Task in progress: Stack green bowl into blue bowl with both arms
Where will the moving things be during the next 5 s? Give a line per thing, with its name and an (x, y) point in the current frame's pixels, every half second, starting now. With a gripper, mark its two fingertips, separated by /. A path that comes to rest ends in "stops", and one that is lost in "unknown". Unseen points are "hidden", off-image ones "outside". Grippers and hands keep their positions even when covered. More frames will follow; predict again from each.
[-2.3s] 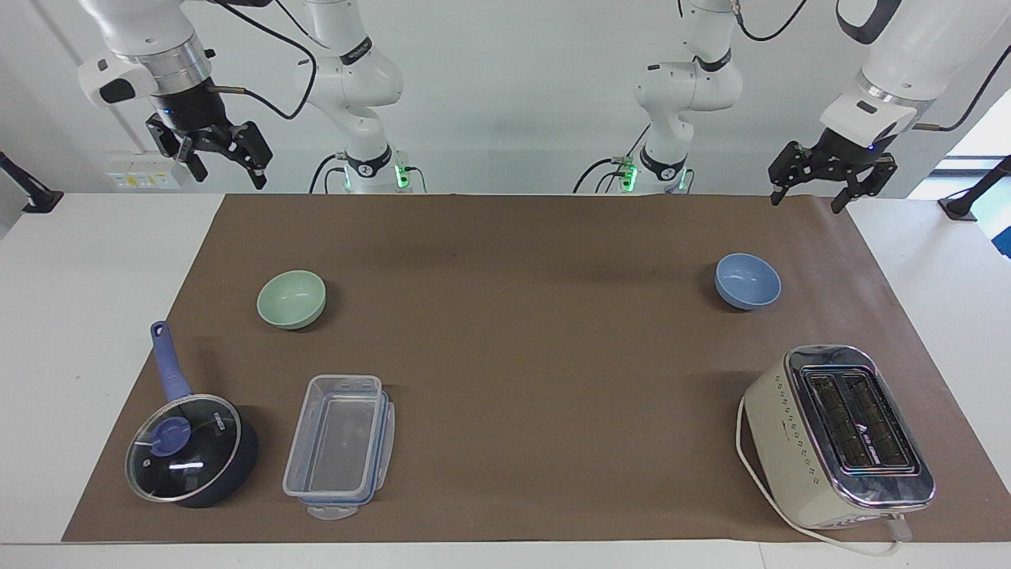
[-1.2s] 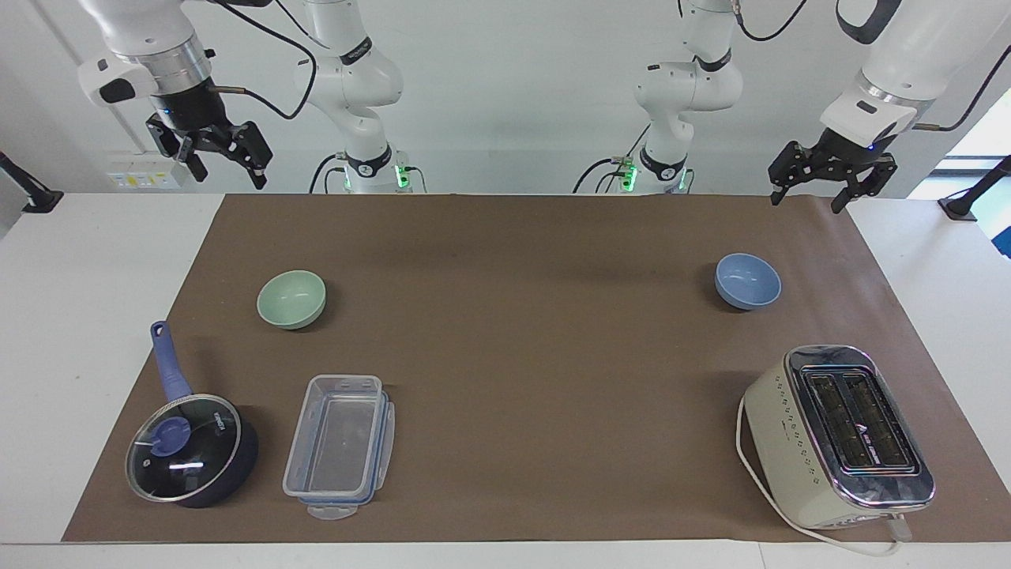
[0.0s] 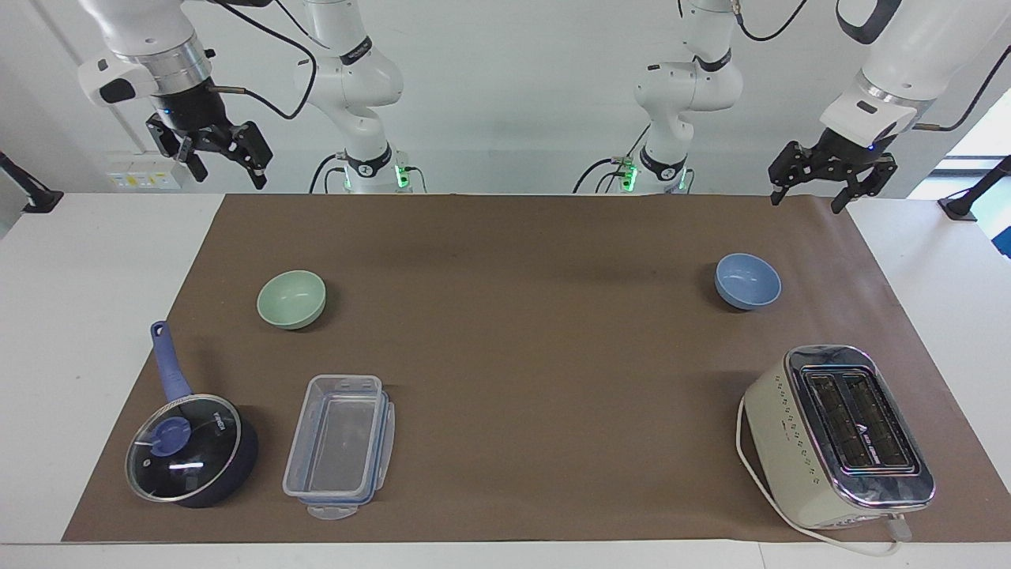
robot's left gripper: (779, 201)/(835, 208) (779, 201)/(835, 208) (779, 201)/(835, 208) (779, 201)/(835, 208) (779, 201)/(835, 208) (779, 201)/(835, 208) (779, 201)/(835, 208) (779, 201)/(836, 208) (799, 220)/(853, 227) (793, 254)/(837, 262) (787, 269)/(823, 280)

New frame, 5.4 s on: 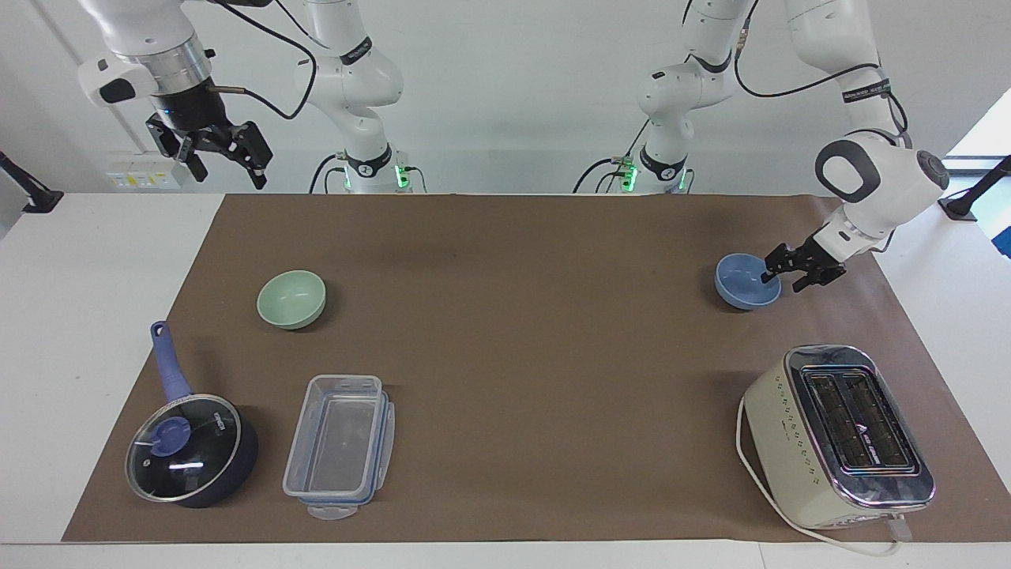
blue bowl: (747, 281) (747, 278) (716, 278) (636, 278) (559, 279) (529, 282) stops
robot's left gripper: (767, 281)/(797, 289) (772, 287)/(776, 288) (753, 286)/(755, 286) (666, 290)/(668, 290) (582, 275)/(583, 275) (553, 282)/(555, 282) (541, 283)/(570, 282) (598, 268)/(640, 271) (694, 246)/(741, 252) (777, 238)/(833, 246) (803, 242)/(863, 249)
robot's right gripper: (204, 177)/(260, 184) (204, 177)/(260, 184) (204, 177)/(260, 184) (204, 177)/(260, 184) (204, 177)/(260, 184) (204, 177)/(260, 184) (204, 177)/(260, 184) (206, 178)/(261, 184) (217, 209)/(272, 213) (234, 264)/(284, 262) (238, 307)/(284, 301)

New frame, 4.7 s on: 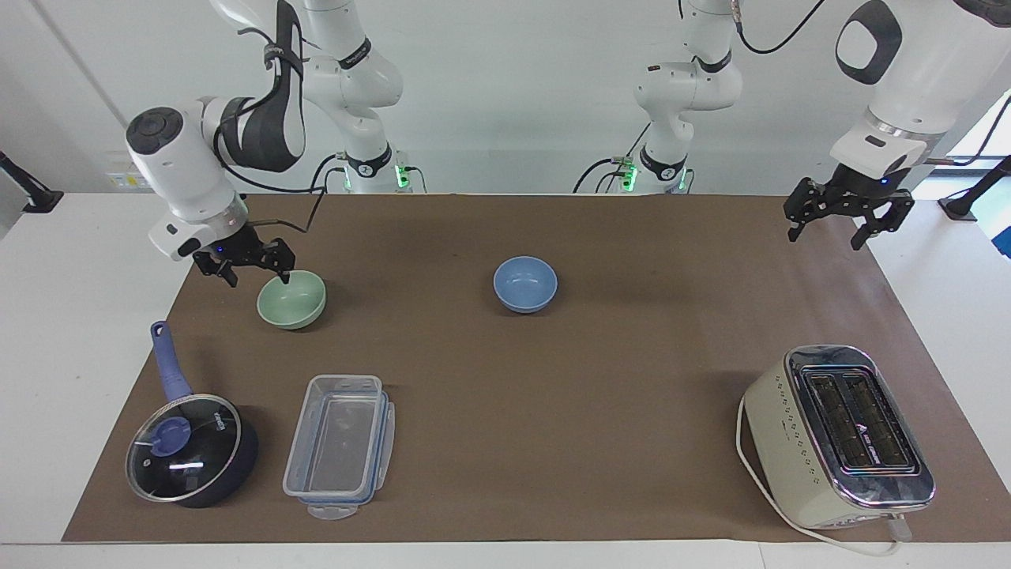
green bowl: (291, 299) (291, 299) (291, 299) (291, 301) (287, 282) (324, 276) (397, 273) (468, 270) (512, 269) (525, 270) (529, 273)
robot's right gripper: (237, 284)/(285, 281) (238, 312)/(283, 305) (238, 314)/(277, 304) (258, 313)/(263, 312) (249, 293)/(251, 292) (282, 286)/(285, 286) (363, 281)/(365, 281) (437, 272)/(440, 272) (479, 273)/(481, 272) (494, 271)/(496, 271) (494, 277)/(496, 276)

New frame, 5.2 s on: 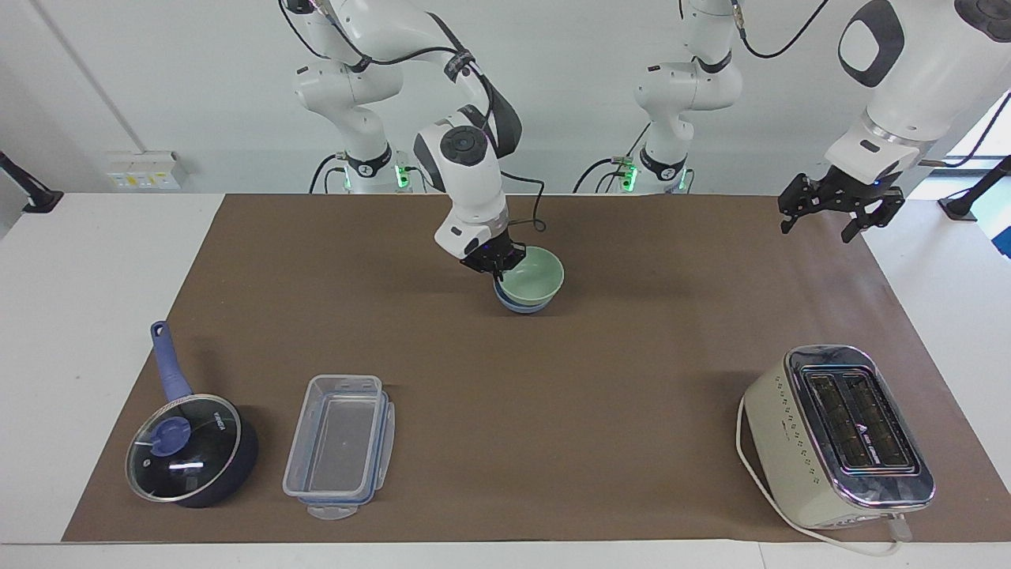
robot's right gripper: (498, 279)/(500, 279) (499, 279)/(501, 279) (497, 279)/(499, 278) (495, 279)/(500, 278) (483, 280)/(509, 277) (419, 284)/(465, 285) (377, 250)/(427, 255) (324, 205)/(374, 216) (237, 178)/(289, 187) (234, 183)/(289, 188) (222, 173)/(277, 179)

